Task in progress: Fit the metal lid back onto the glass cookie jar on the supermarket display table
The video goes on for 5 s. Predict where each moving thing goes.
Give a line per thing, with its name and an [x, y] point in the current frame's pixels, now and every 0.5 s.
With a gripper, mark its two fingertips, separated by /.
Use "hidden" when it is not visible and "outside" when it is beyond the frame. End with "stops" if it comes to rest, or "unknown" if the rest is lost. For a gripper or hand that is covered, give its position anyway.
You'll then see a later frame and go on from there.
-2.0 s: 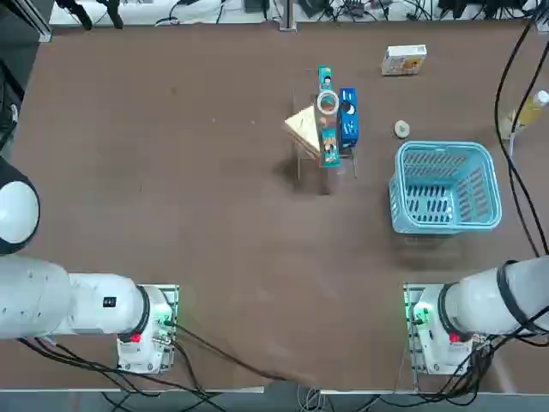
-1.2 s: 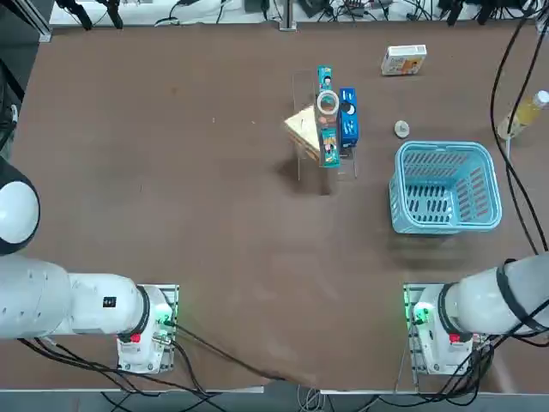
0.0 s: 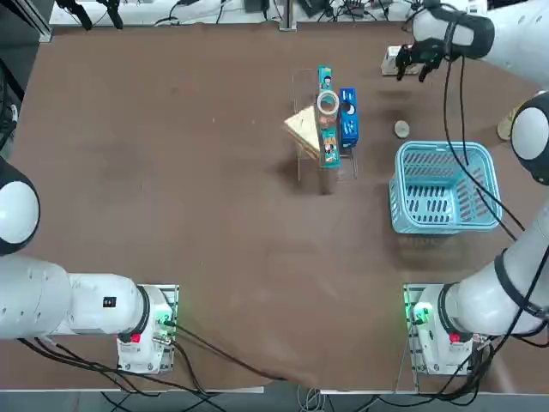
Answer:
small round metal lid: [401, 129] [401, 129] [401, 129] [401, 129] [401, 129] [401, 129] [401, 129] [402, 122] [400, 94] [383, 66] [359, 70]
right gripper: [399, 80]/[421, 82] [392, 106]/[413, 108] [392, 118]/[412, 121] [393, 123]/[412, 125] [395, 126]/[411, 127] [397, 128]/[410, 130] [398, 129]/[407, 131] [399, 122]/[408, 124] [396, 93]/[405, 95] [379, 62]/[389, 64] [354, 67]/[364, 69]

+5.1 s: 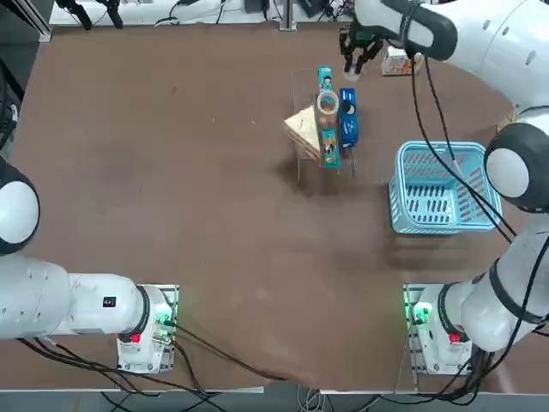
small round metal lid: [352, 74] [338, 87] [333, 93] [329, 100] [327, 105] stops
right gripper: [347, 71]/[357, 73] [334, 84]/[344, 87] [328, 91]/[339, 93] [323, 97]/[334, 100] [321, 103]/[331, 106] stops

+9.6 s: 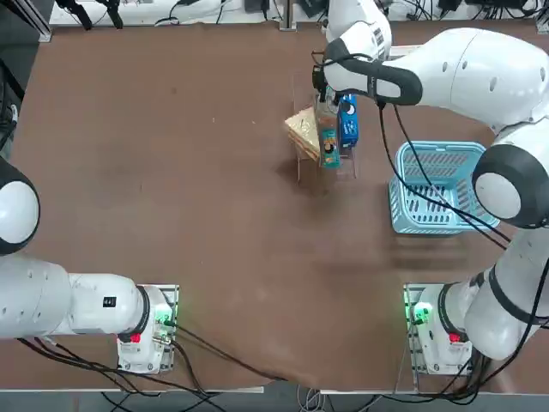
right gripper: [322, 102]/[335, 106] [322, 100]/[337, 104] [326, 91]/[342, 94] [340, 76]/[358, 79] [372, 57]/[392, 60] [407, 47]/[431, 48] [437, 44]/[465, 42] [458, 39]/[491, 35] [456, 28]/[488, 26] [454, 21]/[487, 21] [454, 21]/[486, 20]

